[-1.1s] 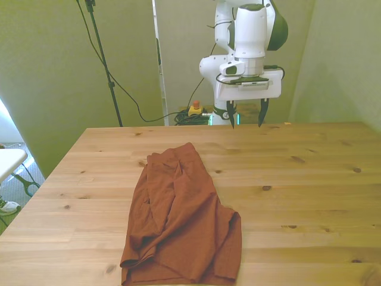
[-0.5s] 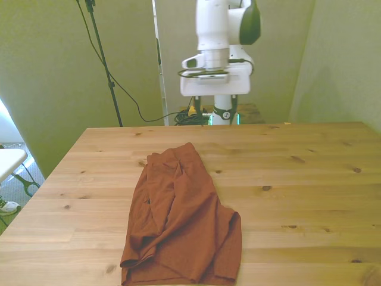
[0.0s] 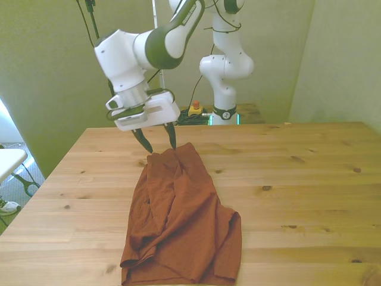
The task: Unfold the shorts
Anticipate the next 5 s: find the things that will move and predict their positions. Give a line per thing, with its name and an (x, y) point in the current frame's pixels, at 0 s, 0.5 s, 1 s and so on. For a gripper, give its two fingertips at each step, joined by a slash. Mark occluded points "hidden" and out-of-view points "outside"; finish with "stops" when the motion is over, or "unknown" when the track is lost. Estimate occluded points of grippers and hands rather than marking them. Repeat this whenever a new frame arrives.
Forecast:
rust-brown shorts: (180, 222) (180, 222) (183, 221) (184, 221) (186, 220) (186, 220) (183, 219) (182, 218) (184, 216) (186, 215) (188, 216)
gripper: (153, 147)/(175, 145) (139, 161)/(159, 157) (156, 166)/(176, 160) (160, 163)/(181, 155) (165, 162)/(180, 157) (168, 160)/(173, 158) (161, 154)/(161, 154) (168, 150)/(168, 150) (211, 145)/(211, 145) (238, 147)/(239, 146) (240, 151)/(251, 147)

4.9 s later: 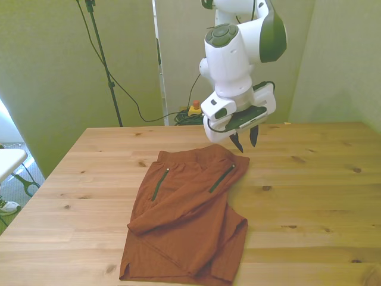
rust-brown shorts: (188, 216) (188, 216) (188, 216) (188, 216) (188, 216) (188, 216) (188, 216) (189, 216) (205, 218) (214, 221) (214, 221)
gripper: (242, 149)/(250, 145) (176, 165)/(200, 164) (129, 191)/(151, 202) (142, 211)/(161, 227) (145, 217)/(161, 230) (148, 220)/(157, 227) (153, 221)/(153, 222) (215, 216)/(215, 216) (296, 215)/(296, 215) (306, 221)/(314, 221) (272, 197)/(298, 199)

